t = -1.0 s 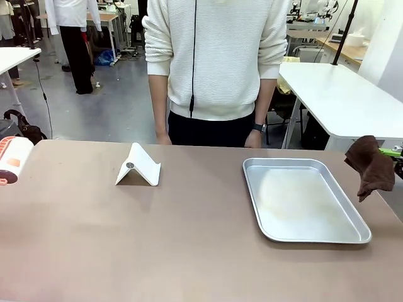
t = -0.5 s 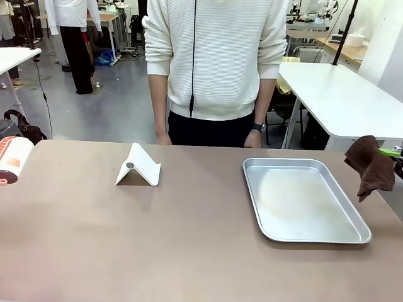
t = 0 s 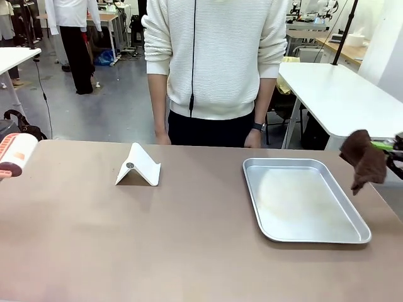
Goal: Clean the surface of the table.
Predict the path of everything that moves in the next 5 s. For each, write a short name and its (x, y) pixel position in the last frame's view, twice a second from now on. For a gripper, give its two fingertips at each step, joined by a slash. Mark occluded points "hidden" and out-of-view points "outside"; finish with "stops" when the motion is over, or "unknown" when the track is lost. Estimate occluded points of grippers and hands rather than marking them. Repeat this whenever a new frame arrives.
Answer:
lint roller with black handle: (5, 155) (53, 126) (109, 126) (140, 147) (145, 151) (146, 151) (147, 150) (150, 149) (151, 150) (150, 151) (147, 156)
brown cloth: (364, 160) (297, 128) (245, 143) (228, 185) (233, 189) (228, 189) (221, 191) (217, 194) stops
robot's left gripper: outside (4, 100)/(2, 108) (98, 105)/(92, 110) (131, 131)/(124, 134) (137, 135)/(130, 138) (138, 136)/(131, 139) (141, 132)/(135, 134) (142, 136)/(136, 137) (143, 135)/(137, 137) (142, 137)/(137, 139) (138, 141)/(132, 144)
robot's right gripper: (371, 151)/(373, 147) (302, 107)/(303, 102) (229, 138)/(228, 134) (228, 175)/(226, 173) (233, 178)/(231, 175) (232, 178)/(230, 176) (218, 181)/(215, 179) (219, 183)/(217, 181) (217, 184)/(214, 182) stops

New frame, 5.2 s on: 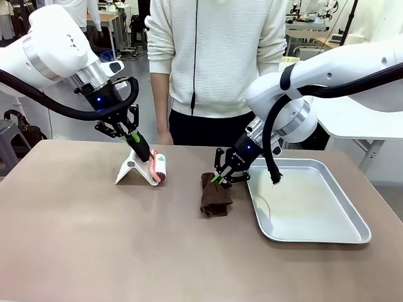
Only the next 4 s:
robot's left gripper: (139, 142)/(133, 145) (139, 142)/(133, 144) (135, 145)/(127, 147) (136, 145)/(120, 150) (136, 135)/(109, 146) (131, 132)/(106, 145) (99, 154)/(85, 171) (43, 156)/(46, 181) (26, 164)/(38, 184)
robot's right gripper: (215, 186)/(213, 184) (214, 187)/(212, 184) (214, 186)/(211, 184) (221, 192)/(206, 178) (224, 193)/(205, 175) (231, 186)/(211, 166) (255, 196)/(236, 173) (305, 195)/(303, 168) (336, 194)/(343, 167)

